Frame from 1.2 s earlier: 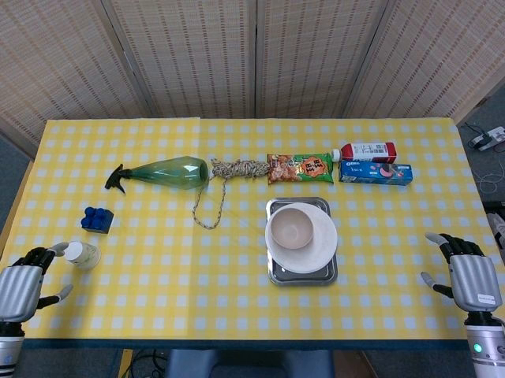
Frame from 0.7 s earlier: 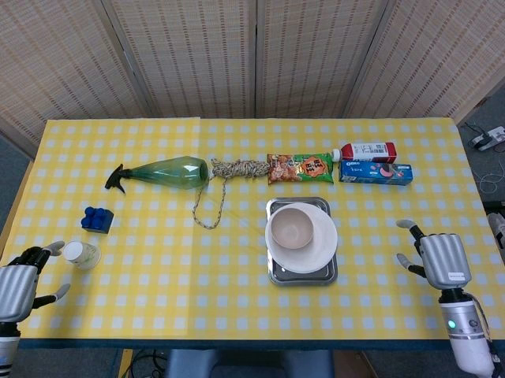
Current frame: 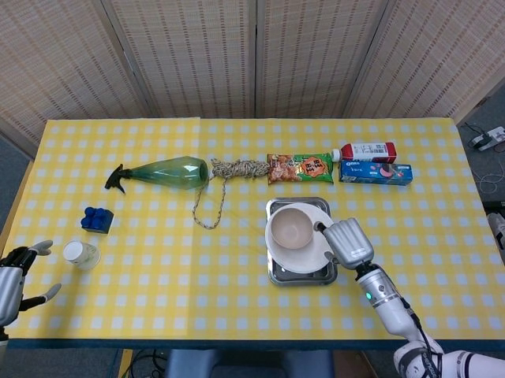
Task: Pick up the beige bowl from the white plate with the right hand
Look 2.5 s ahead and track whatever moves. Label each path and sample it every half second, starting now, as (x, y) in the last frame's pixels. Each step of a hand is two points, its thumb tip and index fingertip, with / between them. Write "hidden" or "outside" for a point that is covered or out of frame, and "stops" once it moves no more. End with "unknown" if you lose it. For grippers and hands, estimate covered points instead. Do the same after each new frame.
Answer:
beige bowl: (292, 228) (295, 228) (298, 228) (277, 230) (247, 236) (230, 240)
left robot hand: (59, 285)/(51, 243) (56, 285)/(47, 242) (53, 284)/(43, 242) (41, 284)/(28, 241) (28, 283)/(11, 240) (27, 283)/(9, 240)
right robot hand: (326, 254)/(316, 227) (314, 252)/(305, 230) (305, 250)/(295, 231) (280, 252)/(270, 234) (258, 257)/(246, 239) (255, 260)/(239, 239)

